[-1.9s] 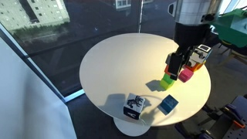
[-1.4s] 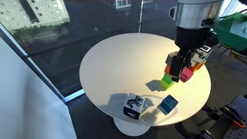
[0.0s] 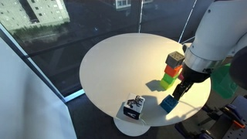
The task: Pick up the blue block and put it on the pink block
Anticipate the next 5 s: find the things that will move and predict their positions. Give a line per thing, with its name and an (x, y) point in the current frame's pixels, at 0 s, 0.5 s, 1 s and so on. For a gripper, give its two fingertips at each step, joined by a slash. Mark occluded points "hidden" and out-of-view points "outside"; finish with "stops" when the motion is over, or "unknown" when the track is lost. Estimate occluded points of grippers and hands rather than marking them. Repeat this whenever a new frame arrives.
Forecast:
blue block: (169, 104) (169, 104) (169, 104) (169, 104) (169, 104) (169, 104) (169, 104) (169, 104) (169, 104) (171, 102) (174, 100)
gripper: (188, 87)/(177, 98) (185, 90)/(174, 101) (181, 92)/(172, 103) (179, 95)/(170, 107) (179, 95)/(170, 108) (178, 94)/(169, 106) (178, 92)/(168, 104) (178, 94)/(169, 106) (177, 96)/(168, 107) (173, 96)/(167, 103) (175, 94)/(169, 101)

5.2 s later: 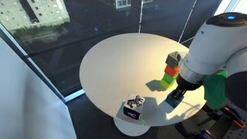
blue block: (174, 99) (184, 91) (193, 83) (200, 75) (196, 70) (193, 65) (191, 67) (190, 68) stops
gripper: (179, 93)/(173, 100) (193, 86)/(186, 93) (203, 78)/(195, 84) (206, 70)/(198, 75) (203, 64)/(196, 68) (198, 60)/(191, 65) (196, 61)/(189, 65) (194, 63)/(188, 68) (195, 64)/(189, 69) (196, 63)/(189, 70) (200, 59)/(189, 68)

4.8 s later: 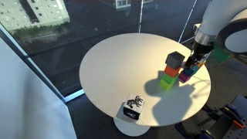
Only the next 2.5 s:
gripper: (198, 60)/(188, 69) (205, 59)/(194, 68) (218, 59)/(208, 69) (230, 52)/(222, 63) (239, 45)/(232, 55) (241, 43)/(234, 54)

